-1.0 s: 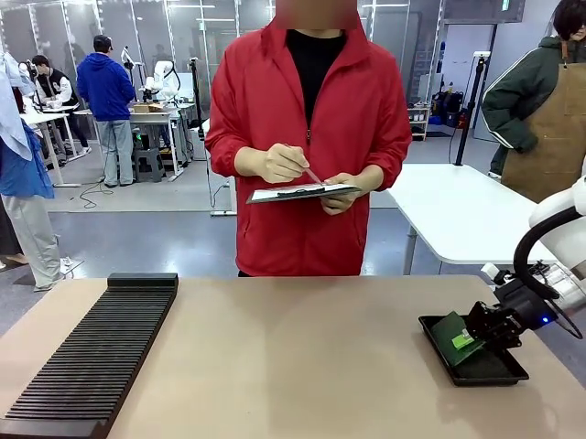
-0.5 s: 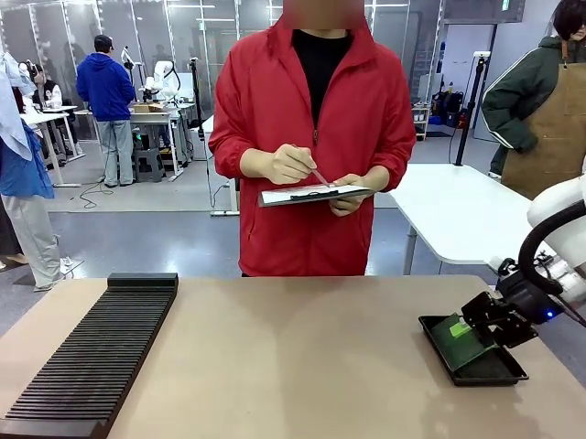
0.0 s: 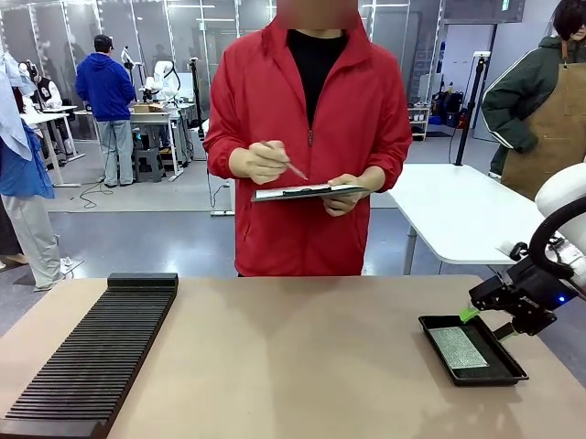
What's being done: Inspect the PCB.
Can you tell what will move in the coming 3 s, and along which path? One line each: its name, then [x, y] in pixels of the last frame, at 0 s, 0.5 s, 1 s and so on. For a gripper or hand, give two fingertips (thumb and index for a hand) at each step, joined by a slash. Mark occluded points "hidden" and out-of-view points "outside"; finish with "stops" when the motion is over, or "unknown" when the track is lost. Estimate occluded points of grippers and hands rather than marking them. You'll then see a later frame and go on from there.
clipboard with white paper: [309, 192] [307, 193] [315, 200] [293, 203] [275, 201] [285, 195] [299, 192]
thin pen: [284, 160] [244, 155] [254, 160] [234, 155] [225, 153] [250, 148] [273, 144]
hand on the left: [280, 145]/[288, 161] [221, 153]/[247, 155] [233, 155]/[237, 168] [214, 143]/[218, 160] [204, 134]/[209, 154] [239, 137]/[249, 153] [273, 140]/[287, 154]
hand on the right: [330, 183]/[324, 199] [329, 185]/[322, 203] [337, 189]/[331, 210] [316, 189]/[317, 208] [302, 187]/[303, 206] [311, 182]/[307, 201] [323, 180]/[318, 197]
robot's right gripper: [495, 337]/[463, 318] [496, 338]/[464, 318] [495, 338]/[463, 318] [496, 338]/[464, 318] [518, 313]/[494, 282] outside outside

